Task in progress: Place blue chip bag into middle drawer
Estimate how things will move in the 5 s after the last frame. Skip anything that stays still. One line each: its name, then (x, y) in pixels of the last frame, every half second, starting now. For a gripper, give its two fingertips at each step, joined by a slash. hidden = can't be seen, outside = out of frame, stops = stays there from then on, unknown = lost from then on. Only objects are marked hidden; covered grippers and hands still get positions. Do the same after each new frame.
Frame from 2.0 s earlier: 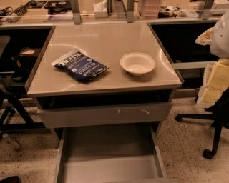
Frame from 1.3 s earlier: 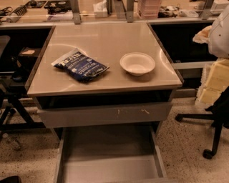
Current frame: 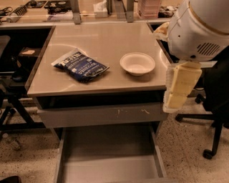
robot gripper: (171, 110)/(155, 36) (141, 91)/(136, 29) (121, 75)/(120, 26) (114, 77)/(116, 30) (102, 76)/(106, 32) (88, 73)/(94, 34) (83, 73)/(91, 36) (76, 74)/(85, 41) (69, 74)/(79, 45) (68, 74)/(80, 47) (69, 74)/(82, 51)

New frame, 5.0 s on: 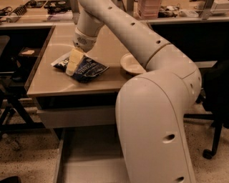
blue chip bag: (80, 66) (80, 66) (79, 67) (79, 67) (78, 66) (79, 66) (82, 66) (86, 69) (90, 73) (95, 80) (97, 87)
robot gripper: (69, 74)/(82, 51) (71, 75)/(82, 55) (73, 73)/(81, 61) (73, 72)/(78, 65) (73, 71)/(77, 65) (74, 70)/(78, 65) (77, 70)/(81, 65) (81, 73)/(85, 68) (84, 76)/(88, 71) (88, 84)/(93, 78) (91, 91)/(95, 86)

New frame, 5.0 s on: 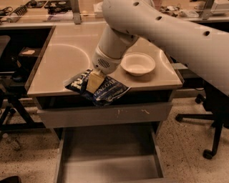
blue chip bag: (97, 87) (101, 104) (104, 121) (104, 138) (104, 139) (103, 154) (102, 163) (102, 162) (103, 159) (104, 156) (104, 157)
robot gripper: (91, 91)/(95, 86) (93, 108)/(98, 103) (96, 124)/(101, 119) (96, 141)/(101, 135) (96, 141)/(101, 136) (96, 156)/(100, 151) (96, 164)/(100, 159) (96, 163)/(100, 158) (97, 159)/(101, 155) (98, 156)/(102, 153) (98, 156)/(102, 153)

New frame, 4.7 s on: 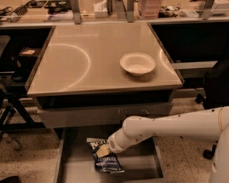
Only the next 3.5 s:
blue chip bag: (104, 156) (104, 157) (101, 158) (99, 159) (99, 158) (100, 158) stops
robot gripper: (98, 156)/(102, 153) (98, 157)/(102, 153) (95, 158)/(99, 155) (93, 158)/(98, 155) (94, 157)/(98, 155) (95, 157)/(99, 155) stops

